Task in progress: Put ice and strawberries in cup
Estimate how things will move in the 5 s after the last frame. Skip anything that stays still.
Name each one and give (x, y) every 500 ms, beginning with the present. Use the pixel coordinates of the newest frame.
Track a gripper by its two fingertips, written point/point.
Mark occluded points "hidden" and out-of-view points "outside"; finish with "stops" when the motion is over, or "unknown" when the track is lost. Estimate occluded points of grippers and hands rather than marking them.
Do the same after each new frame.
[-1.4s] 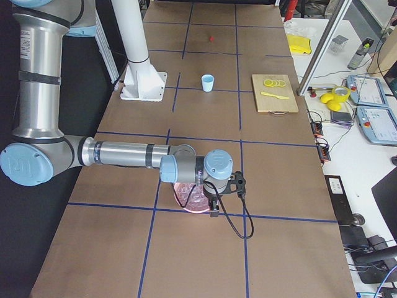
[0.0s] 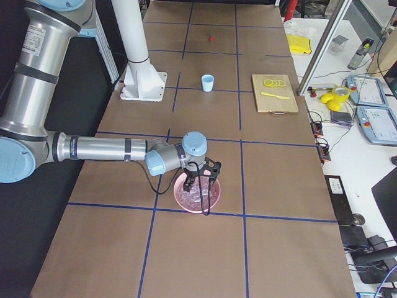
clear ice cube: (192, 192) (192, 192) (192, 192) (192, 192) (192, 192) (192, 192) (194, 182) (200, 157) (205, 131) (208, 102) (208, 71)
left gripper: (187, 191)/(195, 186) (186, 194)/(195, 189) (185, 197)/(195, 192) (185, 198)/(195, 193) (186, 198)/(195, 192) (188, 196)/(194, 191) (191, 184)/(196, 180) (196, 159)/(202, 156) (202, 133)/(207, 131) (205, 103)/(210, 101) (205, 72)/(210, 71)

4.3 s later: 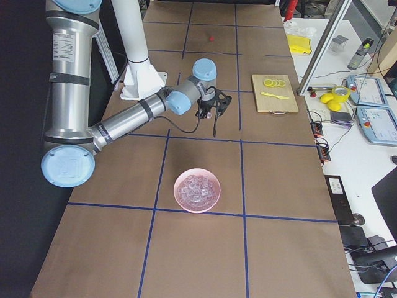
clear ice cube: (208, 115) (208, 76) (208, 71) (208, 71) hidden hidden hidden hidden hidden hidden hidden
left gripper: (205, 117)/(210, 114) (205, 77)/(210, 75) (206, 72)/(211, 70) (206, 73)/(211, 71) (205, 79)/(212, 77) (205, 99)/(212, 96) (206, 119)/(212, 115) (207, 139)/(212, 134) (209, 162)/(210, 156) (211, 179)/(208, 173) (210, 187)/(207, 181)

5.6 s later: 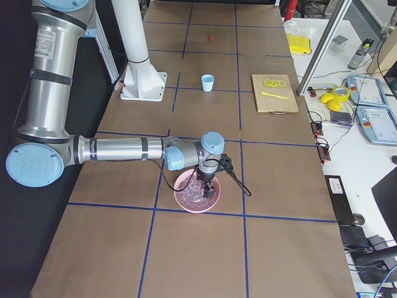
clear ice cube: hidden hidden hidden hidden (210, 193) (211, 165) (210, 130) (205, 97) (203, 77) (203, 74) hidden
left gripper: (209, 197)/(205, 190) (209, 197)/(206, 191) (209, 198)/(206, 191) (210, 197)/(207, 192) (211, 195)/(208, 191) (212, 167)/(211, 163) (210, 132)/(211, 129) (203, 99)/(207, 96) (200, 79)/(205, 76) (201, 76)/(207, 74) (202, 78)/(208, 75)

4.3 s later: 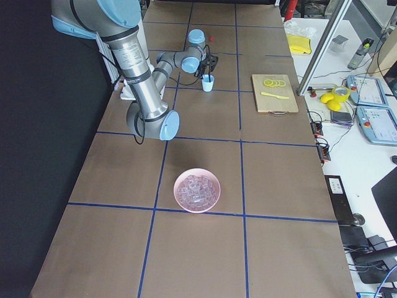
left gripper: (201, 76)/(206, 74) (202, 77)/(208, 75) (204, 79)/(210, 76) (206, 82)/(211, 79) (208, 106)/(210, 101) (208, 140)/(208, 135) (209, 172)/(206, 166) (205, 187)/(203, 180) (203, 200)/(200, 193) (201, 204)/(198, 197) (201, 204)/(198, 198)

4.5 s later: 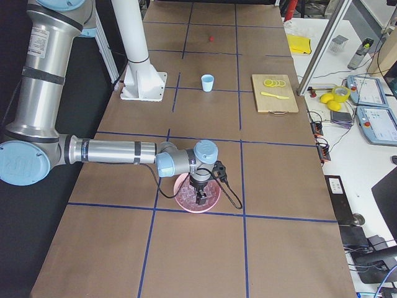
clear ice cube: hidden hidden hidden hidden hidden (217, 121) (214, 108) (208, 89) (204, 73) hidden hidden
left gripper: (201, 204)/(198, 197) (201, 204)/(198, 198) (201, 203)/(198, 198) (201, 197)/(200, 192) (207, 165)/(208, 161) (212, 133)/(216, 130) (211, 110)/(216, 107) (206, 90)/(211, 88) (202, 74)/(207, 72) (201, 76)/(208, 73) (200, 79)/(208, 76)

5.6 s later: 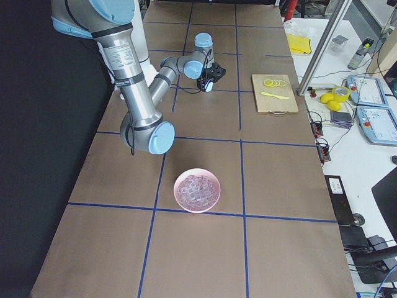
red strawberry: hidden hidden (211, 39) (211, 39) (211, 39) (211, 39) (211, 39) (210, 48) (208, 59) (207, 67) (210, 71)
left gripper: (202, 89)/(208, 86) (203, 125)/(207, 120) (203, 159)/(206, 154) (202, 169)/(203, 163) (200, 179)/(201, 173) (199, 183)/(200, 177) stops
right gripper: outside outside (210, 25)/(210, 21) (211, 32)/(211, 28) (211, 38)/(211, 34) (212, 41)/(212, 37) (212, 40)/(212, 37) (211, 49)/(210, 47) (209, 60)/(208, 57) (209, 69)/(207, 66) (211, 72)/(210, 69)

